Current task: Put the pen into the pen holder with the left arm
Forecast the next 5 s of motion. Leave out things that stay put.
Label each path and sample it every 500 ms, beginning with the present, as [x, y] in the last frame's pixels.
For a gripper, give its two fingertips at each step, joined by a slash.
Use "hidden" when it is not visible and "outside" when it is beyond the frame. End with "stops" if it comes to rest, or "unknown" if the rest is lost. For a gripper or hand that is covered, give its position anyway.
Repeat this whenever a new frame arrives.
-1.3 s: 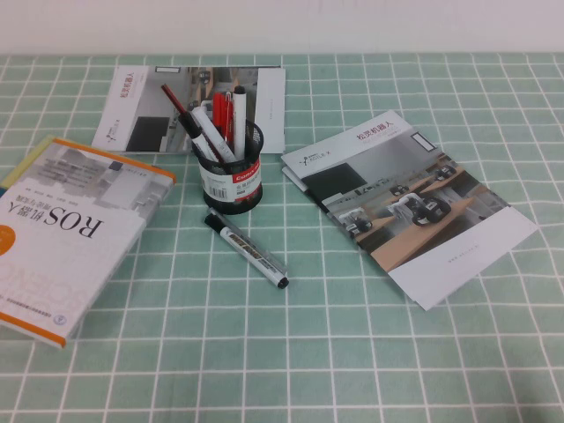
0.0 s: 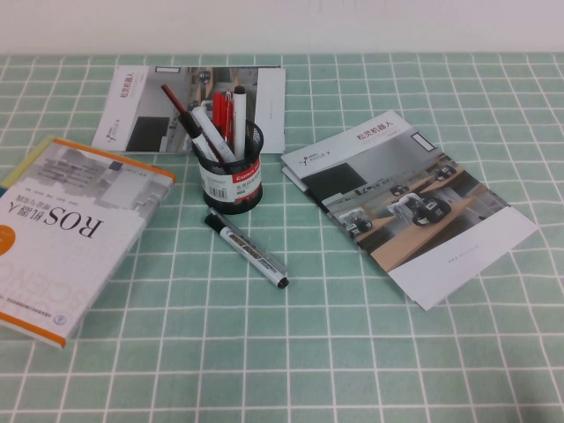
white marker with black cap: [247, 251] [247, 251] [247, 251] [247, 251] [247, 251] [247, 251] [246, 254] [232, 265] [212, 262] [193, 246] [198, 125]
thin silver pen: [248, 240] [248, 240] [248, 240] [248, 240] [248, 240] [248, 240] [248, 240] [248, 240] [255, 238] [265, 235] [270, 234]
robot's left gripper: outside outside [1, 286]/[1, 286] [183, 264]/[183, 264] [255, 247]/[256, 247] [237, 264]/[281, 257] [241, 262]/[282, 255] [226, 274]/[253, 273] [229, 278]/[238, 280] [209, 255]/[218, 257] [209, 128]/[219, 130]

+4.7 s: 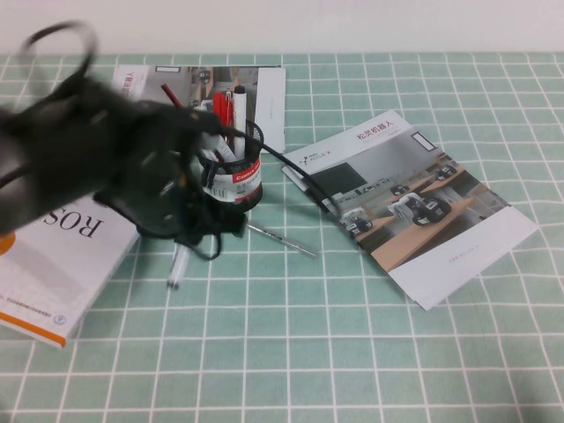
white marker with black cap: [185, 239] [207, 48] [226, 85] [228, 110] [232, 128] [244, 132] [248, 133] stops
robot's left gripper: [196, 235]/[205, 237] [220, 57]/[229, 59] [239, 93]/[247, 94] [239, 123]/[247, 124] [216, 113]/[253, 118] [138, 71]/[139, 71] [32, 234]/[33, 235] [12, 278]/[13, 278] outside outside outside

